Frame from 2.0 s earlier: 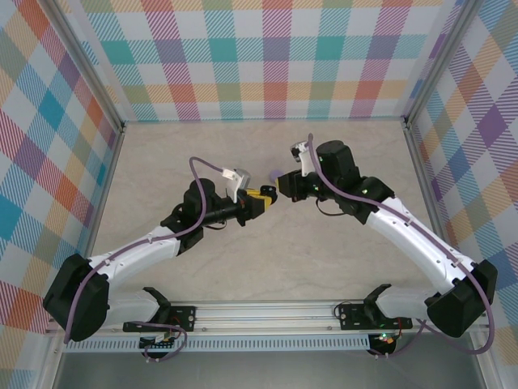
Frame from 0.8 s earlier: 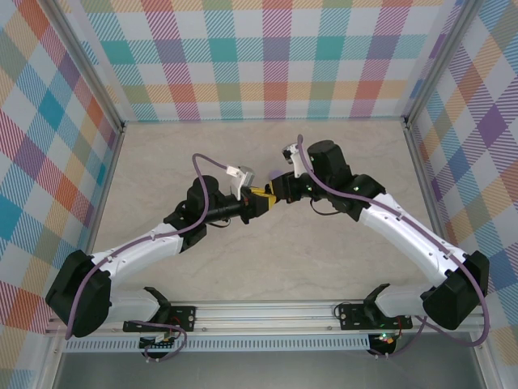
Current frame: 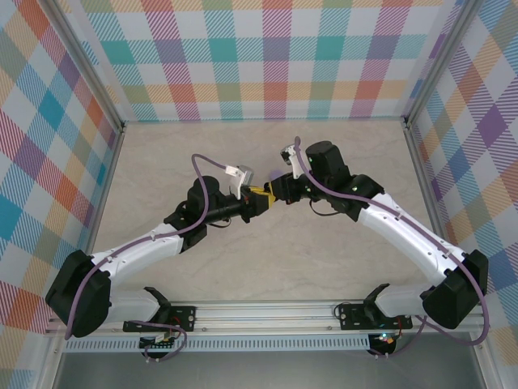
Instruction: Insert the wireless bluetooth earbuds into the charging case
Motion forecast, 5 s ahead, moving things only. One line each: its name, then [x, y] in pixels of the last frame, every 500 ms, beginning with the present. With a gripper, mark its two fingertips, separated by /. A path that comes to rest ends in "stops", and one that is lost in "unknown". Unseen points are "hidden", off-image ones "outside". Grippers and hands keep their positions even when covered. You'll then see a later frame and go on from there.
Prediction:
robot's right gripper: [270, 186]/[273, 185] [269, 185]/[273, 183] [267, 185]/[271, 183] [267, 187]/[274, 184] [267, 187]/[275, 183] [266, 186]/[276, 182] [264, 185]/[274, 180] [271, 179]/[282, 174] [288, 177]/[296, 175] [277, 185]/[284, 182] [272, 189]/[278, 186]

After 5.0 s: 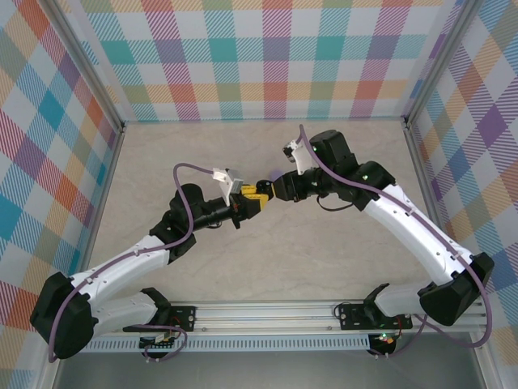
black round charging case: [265, 190] [265, 190] [265, 190] [267, 189] [271, 187] [272, 188] [272, 189] [270, 184] [267, 193] [272, 199] [273, 197]
robot's left gripper: [264, 193]/[267, 197] [265, 193]/[268, 197] [265, 193]/[268, 197] [265, 192]/[268, 196] [270, 191]/[271, 195] [271, 191]/[272, 195] [271, 191]/[273, 194] [266, 184]/[270, 186] [264, 194]/[269, 193] [270, 201]/[274, 200] [269, 199]/[278, 196]
robot's right gripper: [272, 189]/[278, 186] [267, 191]/[273, 188] [270, 187]/[278, 183] [288, 179]/[293, 178] [280, 182]/[283, 182] [277, 180]/[279, 179] [282, 179]/[284, 178] [300, 181]/[305, 180] [304, 183]/[310, 182] stops

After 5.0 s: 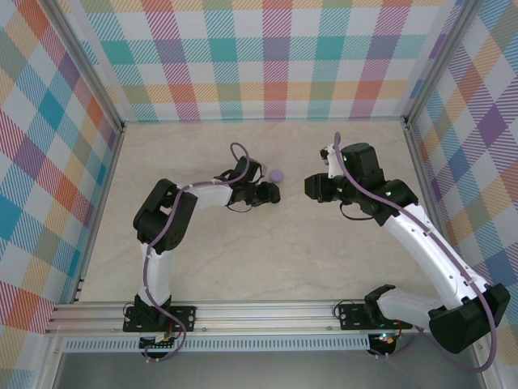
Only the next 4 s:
robot's left gripper: [270, 198]/[278, 196] [258, 197]/[275, 193] [227, 192]/[249, 190] [181, 192]/[209, 188] [161, 202]/[190, 202] [161, 200]/[190, 198] [167, 191]/[194, 190] stops
robot's right gripper: [305, 185]/[311, 184] [308, 186]/[316, 185] [332, 193]/[344, 193] [348, 200]/[363, 201] [357, 202]/[374, 205] [357, 197]/[375, 200] [354, 191]/[371, 194] [350, 186]/[368, 187] [343, 187]/[369, 187]

